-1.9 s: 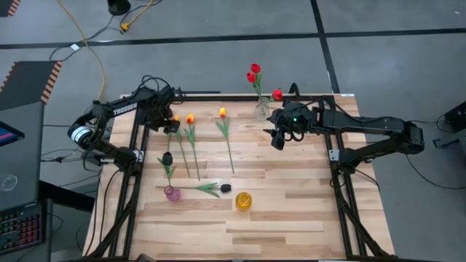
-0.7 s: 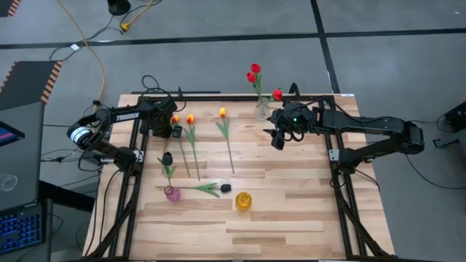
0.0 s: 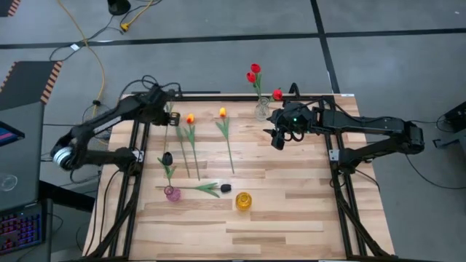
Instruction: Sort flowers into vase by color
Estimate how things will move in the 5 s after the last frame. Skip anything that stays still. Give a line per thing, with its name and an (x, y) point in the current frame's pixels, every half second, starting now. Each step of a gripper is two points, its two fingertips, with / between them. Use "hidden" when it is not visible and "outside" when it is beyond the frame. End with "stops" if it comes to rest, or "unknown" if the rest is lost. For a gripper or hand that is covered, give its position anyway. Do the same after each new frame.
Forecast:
black tulip: (167, 118) (152, 120) (137, 122) (137, 130) (131, 131) (125, 131) (130, 118) (131, 119) (130, 126) (139, 132) (139, 130)
robot's left gripper: (169, 122)/(169, 122) (150, 119)/(150, 119) (141, 126)/(141, 126) (142, 132)/(142, 132) (133, 150)/(133, 150) (128, 142)/(128, 142) (139, 123)/(139, 123) (140, 127)/(140, 127) (138, 132)/(138, 132) (146, 137)/(146, 137) (146, 138)/(146, 138)

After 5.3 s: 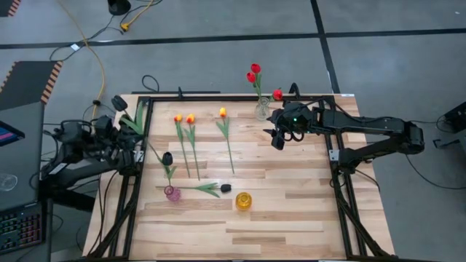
black tulip: (135, 127) (125, 125) (114, 121) (135, 134) (138, 132) (128, 126) (127, 124) (133, 123) (139, 123) (150, 134) (155, 144)
robot's left gripper: (146, 135)/(146, 135) (147, 137)/(147, 137) (125, 127)/(125, 127) (143, 141)/(143, 141) (144, 140)/(144, 140) (143, 135)/(143, 135) (137, 120)/(137, 120) (147, 125)/(147, 125) (148, 130)/(148, 130) (161, 144)/(161, 144) (161, 154)/(161, 154)

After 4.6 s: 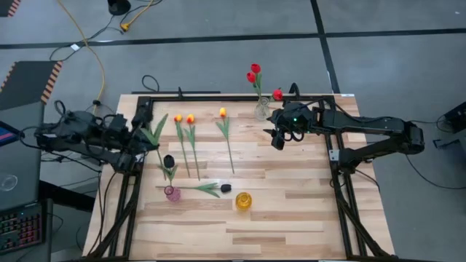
black tulip: (153, 138) (156, 146) (154, 156) (155, 165) (157, 170) (160, 174) (163, 178) (167, 184) (169, 185) (173, 184) (175, 186)
robot's left gripper: (160, 146)/(160, 146) (162, 157)/(162, 157) (156, 169)/(156, 169) (162, 176)/(162, 176) (161, 178)/(161, 178) (163, 177)/(163, 177) (167, 183)/(167, 183) (170, 189)/(170, 189) (170, 188)/(170, 190) (169, 184)/(170, 192) (162, 186)/(163, 195)

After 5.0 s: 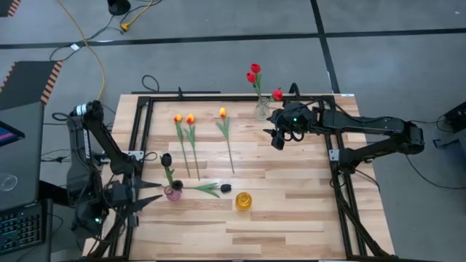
robot's left gripper: (162, 186)/(163, 195) (156, 155)/(158, 164) (150, 121)/(152, 127) (154, 117)/(157, 122) (160, 114)/(164, 118) (162, 121)/(166, 124) (159, 122)/(165, 124) (163, 123)/(169, 125) (166, 125)/(172, 127) (173, 131)/(178, 134) (175, 134)/(180, 136)

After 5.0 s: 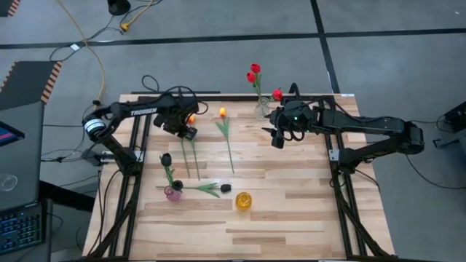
yellow-orange tulip: (181, 140) (181, 140) (181, 140) (181, 139) (182, 131) (193, 104) (205, 98) (210, 105) (211, 110) (212, 113) (213, 118)
robot's left gripper: (175, 134)/(180, 136) (178, 139)/(183, 141) (179, 139)/(184, 141) (181, 141)/(182, 141) (183, 134)/(183, 134) (194, 107)/(194, 107) (207, 100)/(207, 100) (213, 109)/(213, 109) (214, 114)/(214, 114) (215, 117)/(215, 117) (215, 117)/(216, 121)
robot's right gripper: (262, 128)/(265, 117) (262, 128)/(265, 117) (262, 128)/(265, 117) (262, 128)/(265, 117) (262, 128)/(265, 117) (253, 124)/(256, 114) (230, 122)/(232, 112) (216, 123)/(218, 112) (212, 121)/(213, 111) (211, 123)/(212, 120) (213, 122)/(213, 121)

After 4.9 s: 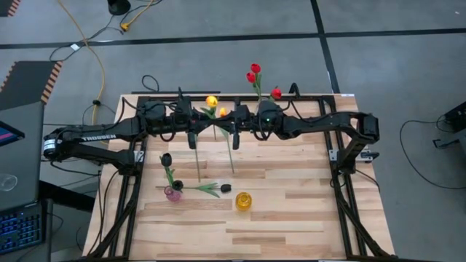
yellow-orange tulip: (212, 114) (220, 134) (228, 154) (243, 171) (254, 181) (256, 179) (246, 181) (244, 180) (241, 179) stops
robot's left gripper: (215, 117)/(216, 120) (210, 112)/(212, 121) (203, 117)/(205, 125) (203, 118)/(205, 126) (203, 118)/(205, 125) (203, 118)/(205, 125) (203, 118)/(205, 125) (203, 118)/(205, 125) (203, 118)/(205, 125) (199, 116)/(203, 121) (196, 126)/(201, 130)
robot's right gripper: (212, 122)/(212, 121) (222, 123)/(222, 122) (229, 155)/(229, 155) (242, 183)/(242, 183) (249, 185)/(249, 184) (251, 184)/(251, 184) (244, 184)/(244, 183) (242, 184)/(242, 183) (242, 186)/(243, 180) (252, 184)/(254, 172) (259, 161)/(262, 150)

